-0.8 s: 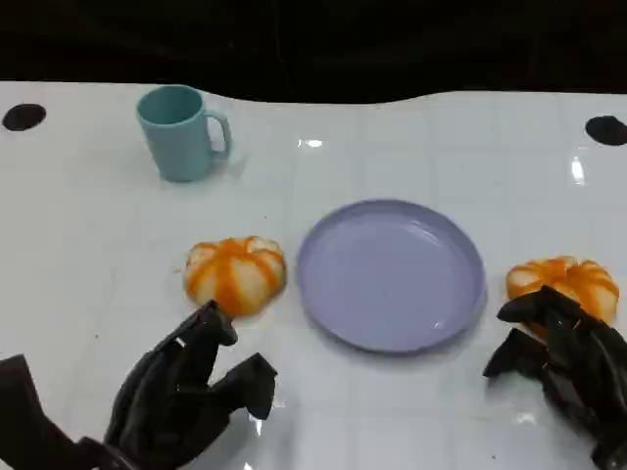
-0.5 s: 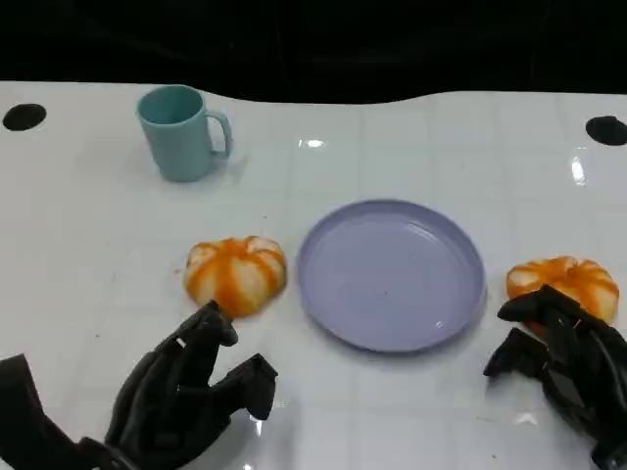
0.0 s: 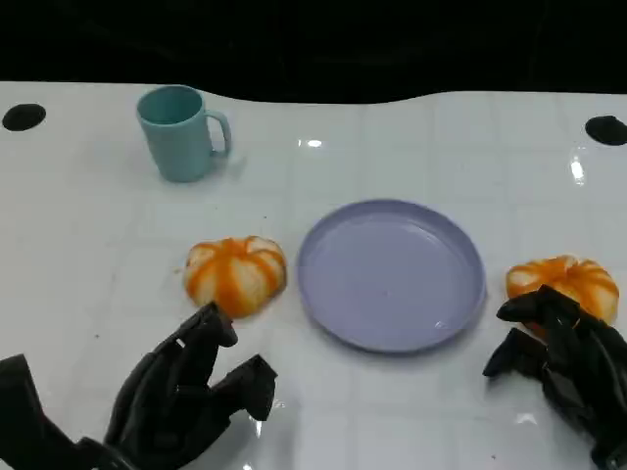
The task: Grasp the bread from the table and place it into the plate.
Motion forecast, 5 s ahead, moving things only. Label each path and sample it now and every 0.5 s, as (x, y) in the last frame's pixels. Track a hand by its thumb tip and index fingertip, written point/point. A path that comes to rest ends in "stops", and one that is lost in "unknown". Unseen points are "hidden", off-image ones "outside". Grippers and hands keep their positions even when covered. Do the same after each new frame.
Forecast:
orange striped bread roll: (235, 276) (235, 276) (235, 276) (235, 276) (235, 276) (237, 276) (240, 277) (257, 262) (294, 224) (331, 187) (374, 193)
left robot hand: (262, 419)/(232, 344) (278, 363)/(269, 291) (260, 335)/(280, 220) (229, 341)/(271, 223) (224, 319)/(264, 224) (223, 305)/(258, 233) (228, 303)/(259, 241) (248, 290)/(274, 228) (291, 260)/(306, 195) (335, 231)/(339, 161) (369, 238)/(387, 170)

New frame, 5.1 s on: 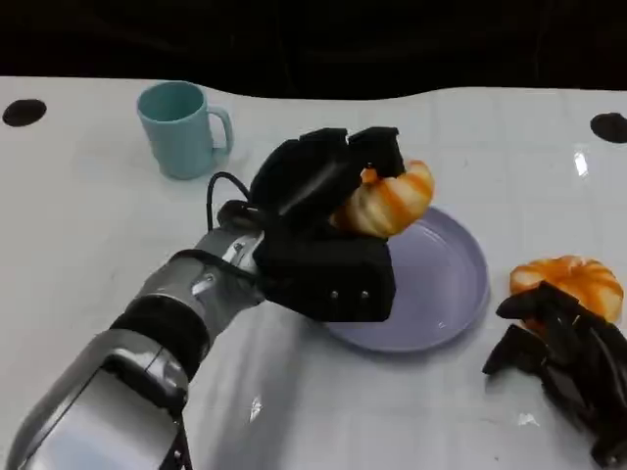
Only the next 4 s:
orange striped bread roll: (383, 196) (386, 235) (356, 274) stops
left robot hand: (375, 241)/(397, 173) (372, 269)/(407, 211) (347, 287)/(397, 198) (318, 282)/(378, 196) (289, 278)/(358, 194) (266, 288)/(327, 207) (268, 355)/(245, 280) (267, 408)/(233, 331) (265, 439)/(236, 357)

